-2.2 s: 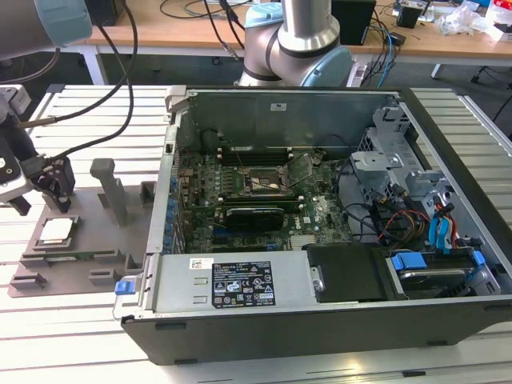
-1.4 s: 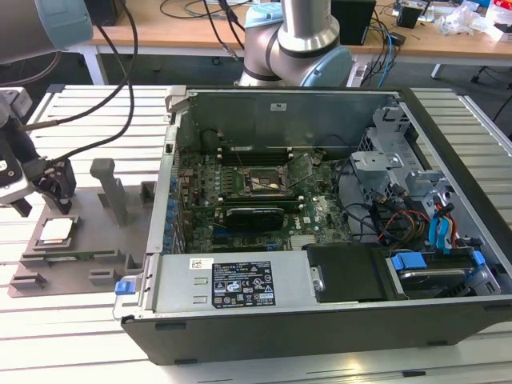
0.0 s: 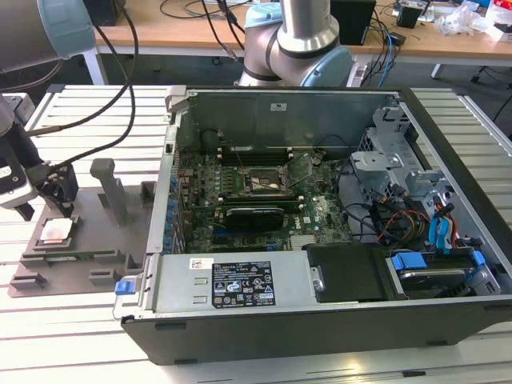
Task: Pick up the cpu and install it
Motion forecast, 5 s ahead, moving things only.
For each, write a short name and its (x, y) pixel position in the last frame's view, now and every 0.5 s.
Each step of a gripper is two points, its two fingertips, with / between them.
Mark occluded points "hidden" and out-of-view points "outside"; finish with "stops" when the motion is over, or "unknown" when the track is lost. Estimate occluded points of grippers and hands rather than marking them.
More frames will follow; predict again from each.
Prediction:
gripper: (71, 216)/(36, 218) (72, 219)/(37, 221) (72, 225)/(37, 228) (74, 227)/(39, 231) (76, 229)/(40, 234) (79, 231)/(44, 235) (79, 231)/(45, 236) (77, 233)/(49, 236) (77, 233)/(49, 236) (75, 230)/(47, 233) (73, 227)/(44, 230)

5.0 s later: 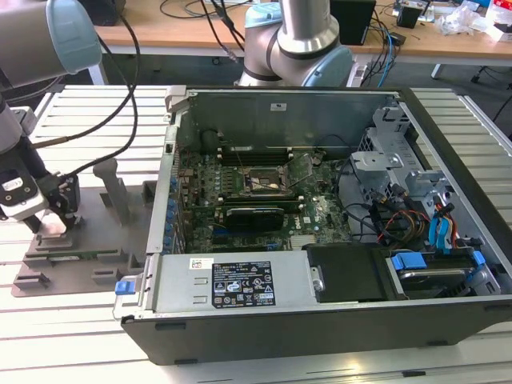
silver CPU: (53, 225) (50, 221) (47, 218) (45, 216) (42, 212) (39, 208) (36, 204) (33, 200) (29, 195) (25, 191) (22, 187)
gripper: (73, 227)/(44, 230) (71, 224)/(42, 228) (69, 221)/(40, 225) (67, 219)/(38, 222) (65, 215)/(35, 219) (62, 211)/(31, 214) (60, 207)/(28, 211) (57, 203)/(25, 207) (53, 198)/(21, 202) (51, 194)/(18, 198) (48, 191)/(15, 194)

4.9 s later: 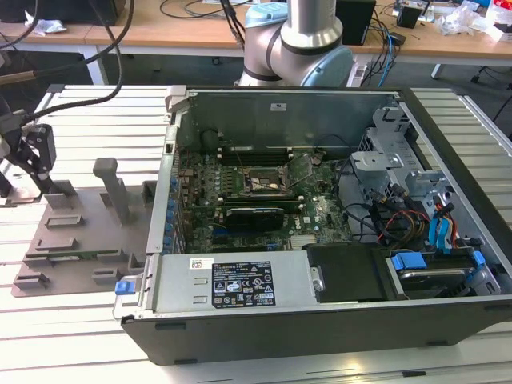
silver CPU: (22, 188) (19, 183) (16, 179) (12, 173) (8, 168) (4, 161) hidden hidden hidden hidden hidden
gripper: (49, 191)/(16, 195) (46, 187)/(12, 191) (43, 182)/(8, 186) (39, 177)/(4, 181) (36, 173)/(0, 176) (32, 166)/outside (28, 160)/outside (25, 156)/outside (20, 149)/outside (15, 141)/outside (10, 133)/outside

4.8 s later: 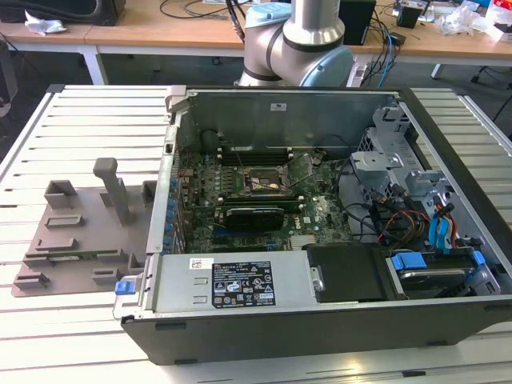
silver CPU: hidden hidden hidden hidden (26, 124) (38, 124) (50, 124) (62, 124) (73, 124) (83, 124) (98, 124)
gripper: (12, 136)/outside (7, 129)/outside (14, 129)/outside (35, 129)/outside (64, 129)/(24, 132) (70, 129)/(30, 132) (79, 129)/(39, 132) (94, 128)/(54, 132) (100, 128)/(60, 132) (109, 128)/(69, 132) (123, 128)/(84, 131)

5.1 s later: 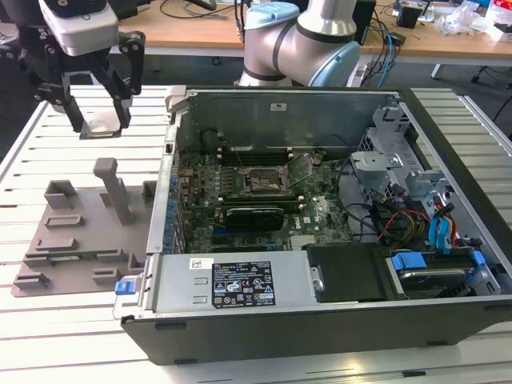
silver CPU: (102, 124) (115, 124) (128, 124) (143, 124) (157, 123) (174, 123) (194, 123) (208, 124) (221, 124) (234, 125) (248, 123)
gripper: (126, 128)/(88, 131) (139, 128)/(101, 131) (154, 128)/(116, 131) (168, 127)/(131, 131) (181, 127)/(143, 130) (194, 127)/(157, 130) (217, 127)/(181, 130) (229, 127)/(193, 130) (240, 127)/(205, 130) (255, 128)/(220, 131) (267, 126)/(234, 129)

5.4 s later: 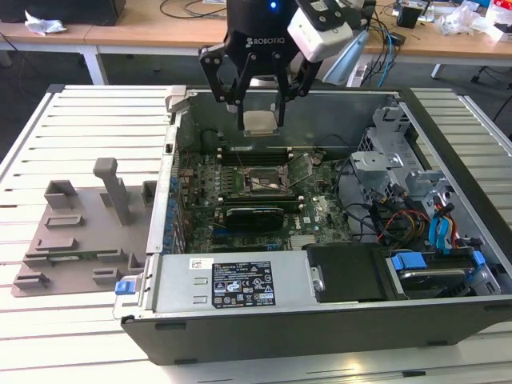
silver CPU: (260, 122) (269, 123) (277, 123) (282, 124) (284, 125) (286, 126) (288, 128) (287, 131) (286, 135) (285, 139) (284, 142)
gripper: (277, 125)/(244, 128) (286, 125)/(253, 127) (294, 125)/(263, 128) (299, 127)/(268, 130) (302, 130)/(271, 132) (304, 133)/(273, 135) (302, 130)/(273, 133) (300, 132)/(271, 135) (299, 137)/(271, 140) (298, 141)/(270, 143) (297, 144)/(270, 146)

